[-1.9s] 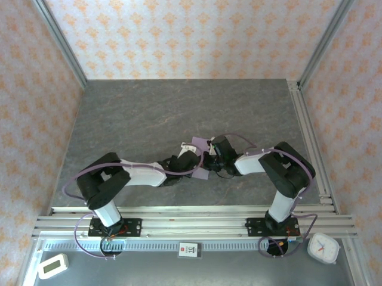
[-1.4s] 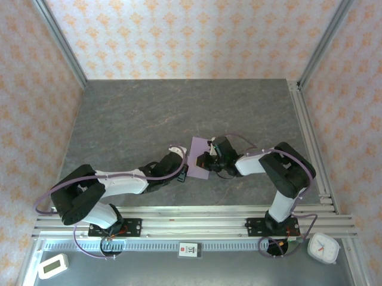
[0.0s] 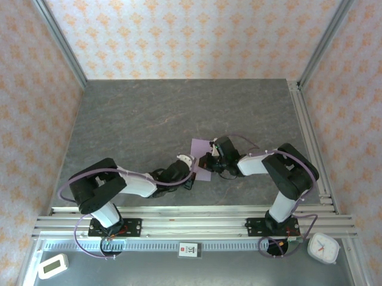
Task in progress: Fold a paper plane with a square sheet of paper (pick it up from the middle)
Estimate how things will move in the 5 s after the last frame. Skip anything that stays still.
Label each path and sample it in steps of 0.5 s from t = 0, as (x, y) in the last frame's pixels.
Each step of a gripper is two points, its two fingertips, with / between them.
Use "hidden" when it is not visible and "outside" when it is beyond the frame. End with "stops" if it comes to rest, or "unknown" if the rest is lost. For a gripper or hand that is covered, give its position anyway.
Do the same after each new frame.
robot's left gripper: (194, 174)/(194, 174) (185, 180)/(185, 180) (191, 159)/(192, 159) (192, 159)/(192, 159) (193, 161)/(194, 161) (197, 159)/(198, 160) (189, 157)/(196, 157) (194, 159)/(198, 159) (197, 160)/(197, 160) (197, 161)/(197, 161) (194, 161)/(194, 161)
robot's right gripper: (199, 164)/(199, 164) (199, 163)/(199, 163) (201, 153)/(201, 153) (211, 162)/(211, 162) (210, 163)/(210, 163) (209, 164)/(209, 164) (208, 165)/(208, 165) stops

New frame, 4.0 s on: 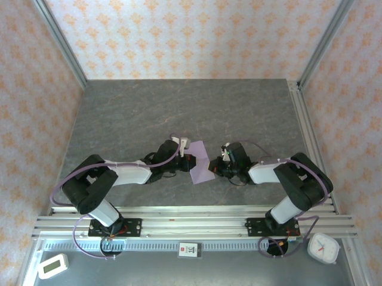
robot's right gripper: (208, 167)/(208, 167) (208, 167)/(208, 167) (208, 167)/(208, 167) (208, 167)/(208, 167) (208, 167)/(208, 167) (203, 158)/(203, 158) (199, 165)/(199, 165) (199, 162)/(199, 162) (201, 155)/(201, 155) (203, 160)/(203, 160) (204, 156)/(204, 156)

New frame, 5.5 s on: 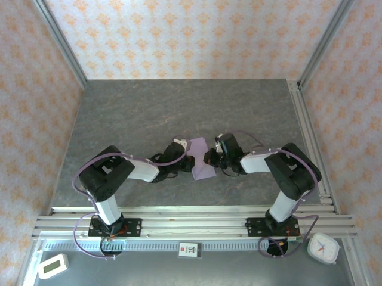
robot's left gripper: (193, 160)/(193, 160) (193, 159)/(193, 159) (193, 159)/(193, 159) (193, 159)/(193, 159) (191, 159)/(192, 159) (190, 156)/(190, 156) (189, 156)/(189, 156) (189, 158)/(189, 158) (189, 157)/(189, 157) (189, 157)/(189, 157) (188, 152)/(190, 152)
robot's right gripper: (204, 159)/(204, 159) (201, 159)/(201, 159) (198, 168)/(198, 168) (198, 161)/(198, 161) (203, 156)/(203, 156) (203, 156)/(203, 156) (202, 156)/(202, 156) (202, 154)/(202, 154) (197, 164)/(197, 164) (197, 167)/(197, 167) (197, 167)/(197, 167)

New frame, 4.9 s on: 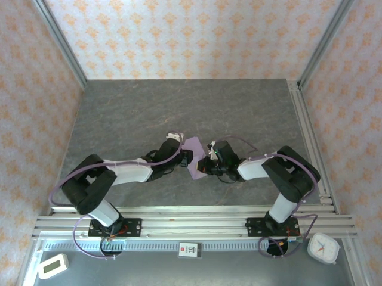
folded purple paper: (196, 158) (196, 158) (196, 158) (196, 158) (199, 156) (199, 157) (199, 157) (203, 156) (206, 154) stops
robot's left gripper: (184, 152)/(191, 153) (198, 168)/(198, 168) (198, 169)/(198, 169) (193, 172)/(193, 172) (196, 169)/(196, 169) (189, 170)/(189, 170) (193, 171)/(193, 171) (194, 169)/(194, 169) (197, 168)/(197, 168) stops
robot's right gripper: (197, 167)/(197, 167) (197, 167)/(197, 167) (198, 167)/(198, 167) (197, 167)/(197, 167) (198, 167)/(198, 167) (197, 167)/(197, 167) (197, 167)/(197, 167) (198, 167)/(198, 167) (204, 163)/(204, 163) (209, 155)/(209, 155) (203, 160)/(203, 160)

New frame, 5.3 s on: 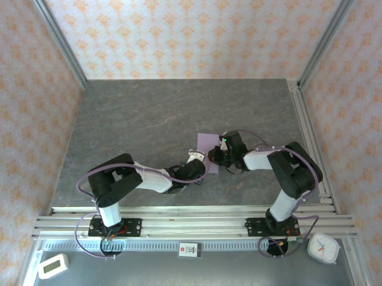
robot's left gripper: (199, 168)/(199, 168) (199, 170)/(199, 170) (205, 167)/(205, 167) (205, 164)/(205, 164) (205, 166)/(205, 166) (205, 166)/(205, 166) (203, 169)/(203, 169) (204, 159)/(204, 159) (203, 163)/(203, 163) stops
robot's right gripper: (208, 157)/(208, 157) (208, 157)/(208, 157) (208, 157)/(208, 157) (208, 157)/(208, 157) (210, 154)/(210, 154) (220, 149)/(220, 149) (228, 153)/(229, 153) (224, 164)/(228, 168) (219, 167)/(224, 171) (215, 168)/(220, 170) (214, 167)/(218, 170)

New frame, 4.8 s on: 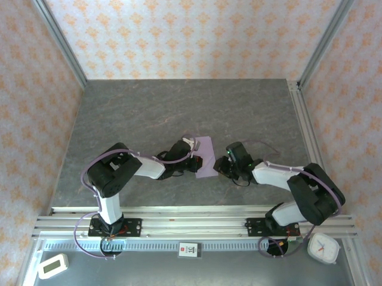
folded purple paper: (204, 157) (202, 156) (201, 155) (201, 155) (200, 155) (213, 140) (225, 142) (224, 163) (215, 163) (206, 164) (202, 164)
robot's left gripper: (202, 161)/(202, 161) (201, 161)/(201, 161) (199, 160)/(200, 160) (199, 160)/(199, 160) (198, 162)/(198, 162) (188, 144)/(192, 144) (177, 150)/(181, 150) (175, 150)/(181, 149) (177, 149)/(185, 148) (177, 151)/(186, 149) (176, 154)/(187, 151)
robot's right gripper: (215, 168)/(219, 170) (204, 165)/(207, 167) (201, 160)/(206, 164) (205, 156)/(209, 159) (207, 159)/(207, 159) (217, 135)/(217, 135) (227, 145)/(227, 145) (212, 150)/(223, 151) (228, 155)/(231, 156) (214, 164)/(215, 165) (205, 152)/(207, 152)

